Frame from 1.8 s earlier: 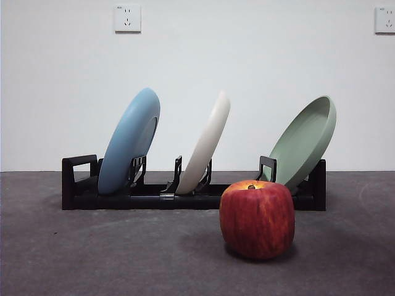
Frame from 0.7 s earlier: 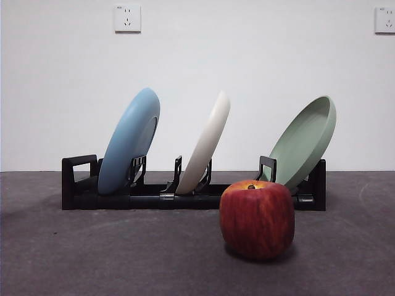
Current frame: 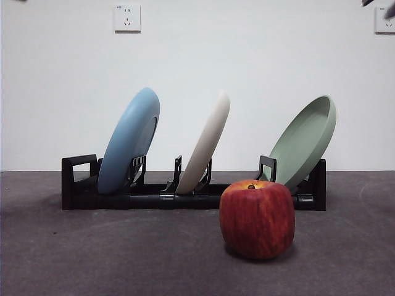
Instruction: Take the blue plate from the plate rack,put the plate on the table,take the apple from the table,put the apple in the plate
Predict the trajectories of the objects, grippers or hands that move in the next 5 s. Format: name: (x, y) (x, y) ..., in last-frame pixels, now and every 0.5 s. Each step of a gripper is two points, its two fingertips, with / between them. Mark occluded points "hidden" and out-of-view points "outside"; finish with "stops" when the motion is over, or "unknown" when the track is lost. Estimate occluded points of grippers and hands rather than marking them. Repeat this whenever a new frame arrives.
blue plate: (129, 141) (129, 141) (129, 139) (131, 94) (110, 28) (78, 16) (86, 124) (111, 214) (119, 234) stops
red apple: (257, 220) (257, 220) (257, 220) (257, 220) (257, 220) (257, 220) (257, 220) (259, 220) (259, 220) (259, 219) (264, 215)
left gripper: outside (81, 45)/(104, 18) (136, 90)/(160, 77) (146, 53)/(156, 49) outside outside (128, 162)/(135, 168) (157, 208)/(166, 216) outside outside outside
right gripper: (363, 5)/(385, 17) outside outside outside outside outside outside outside (294, 18)/(343, 58) (251, 95)/(309, 114) (245, 161)/(302, 162)

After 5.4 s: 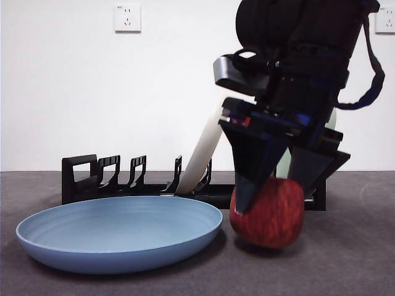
red apple: (267, 212) (145, 121) (127, 197) (127, 211) (122, 212) (117, 212) stops
left gripper: outside outside outside outside outside outside outside (27, 35)/(31, 29) (1, 15)/(3, 10) outside outside
right gripper: (239, 212)/(296, 199) (114, 114)/(173, 125) (95, 197)/(158, 192) (92, 209)/(167, 204) outside outside (312, 16)/(316, 20) (326, 39)/(330, 44) stops

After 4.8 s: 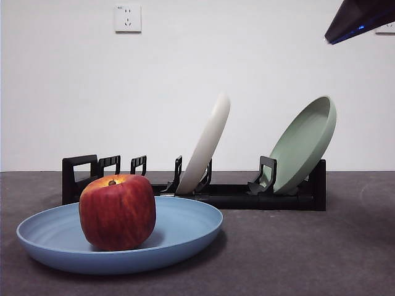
right gripper: (326, 39)/(330, 44) (332, 32)/(336, 37) (357, 5)/(361, 9) outside outside outside outside outside outside outside outside

